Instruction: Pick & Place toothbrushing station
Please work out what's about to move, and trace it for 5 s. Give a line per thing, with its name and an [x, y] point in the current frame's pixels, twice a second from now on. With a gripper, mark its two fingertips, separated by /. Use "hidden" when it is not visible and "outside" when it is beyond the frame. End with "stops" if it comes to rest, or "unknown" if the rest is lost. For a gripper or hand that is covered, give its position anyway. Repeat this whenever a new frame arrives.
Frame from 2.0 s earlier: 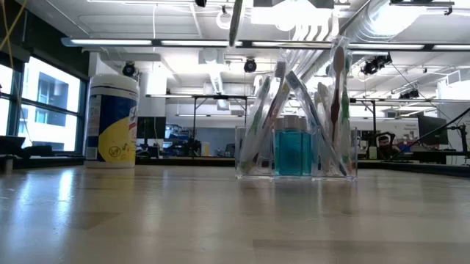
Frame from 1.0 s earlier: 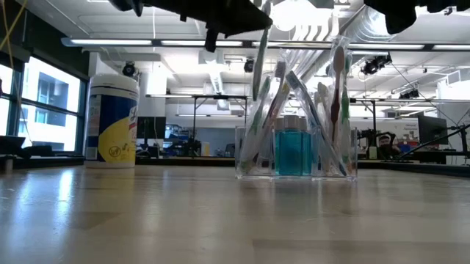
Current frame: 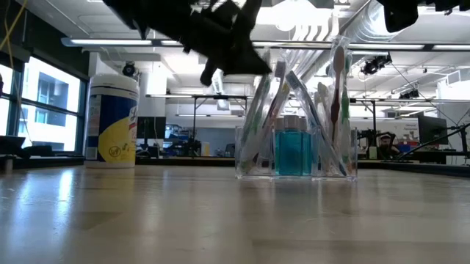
wrapped green toothbrush: [255, 99] [251, 112] [250, 117] [250, 117] [250, 117] [250, 117] [250, 120] stops
robot's left gripper: [268, 69]/[269, 68] [259, 90]/[260, 90] [262, 91]/[263, 89] [262, 91]/[264, 89] [263, 90]/[265, 88] [259, 95]/[267, 87] [259, 94]/[269, 83] [256, 79]/[266, 67] [255, 67]/[265, 58] [230, 30]/[237, 21] [203, 32]/[203, 31]
robot's right gripper: outside outside outside outside/[376, 4] outside/[376, 5] outside/[376, 7] outside/[382, 8] outside/[381, 7] outside/[381, 7] outside outside

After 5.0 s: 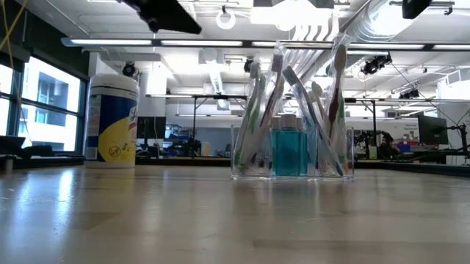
robot's left gripper: [203, 32]/[203, 31] [165, 19]/[165, 19] [141, 56]/[141, 56] [127, 73]/[127, 73] [112, 94]/[112, 94] [98, 82]/[98, 82] [95, 67]/[95, 67] [101, 68]/[101, 68] [104, 66]/[104, 66] stops
robot's right gripper: outside outside outside [401, 32]/[401, 32] [392, 52]/[392, 52] [379, 59]/[379, 59] [393, 57]/[392, 57] stops

